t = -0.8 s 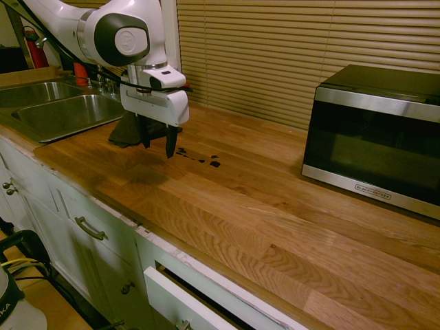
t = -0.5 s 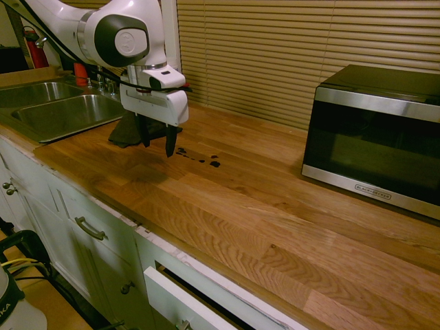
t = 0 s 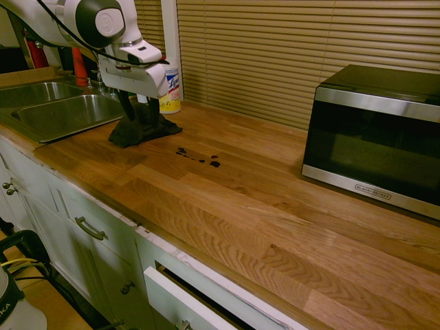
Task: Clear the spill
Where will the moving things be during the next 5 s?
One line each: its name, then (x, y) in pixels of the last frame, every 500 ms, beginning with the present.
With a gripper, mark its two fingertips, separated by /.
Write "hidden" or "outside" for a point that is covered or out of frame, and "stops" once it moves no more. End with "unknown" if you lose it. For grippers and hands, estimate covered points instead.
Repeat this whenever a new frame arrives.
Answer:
dark cloth: (143, 126) (143, 126) (143, 126) (143, 126) (143, 126) (143, 126) (145, 127) (160, 133) (180, 140) (201, 147) (222, 155)
gripper: (156, 126)/(136, 119) (143, 111)/(123, 106) (138, 110)/(120, 107) (146, 116)/(129, 113) (145, 120)/(131, 118) (144, 121)/(136, 120) (147, 122)/(145, 122) (170, 128)/(168, 128) (189, 134)/(186, 133) (211, 140)/(209, 139) (232, 149)/(230, 147)

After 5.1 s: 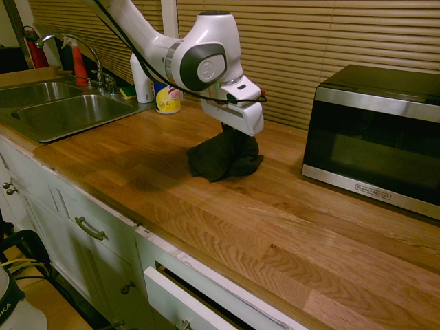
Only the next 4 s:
dark cloth: (225, 157) (225, 157) (214, 149) (171, 136) (156, 129) (144, 123) stops
gripper: (234, 150)/(232, 148) (234, 150)/(231, 148) (207, 138)/(204, 137) (171, 126)/(168, 125) (151, 119)/(149, 118) (142, 114)/(140, 113) (142, 114)/(140, 114) (145, 114)/(138, 112) (144, 105)/(133, 102)

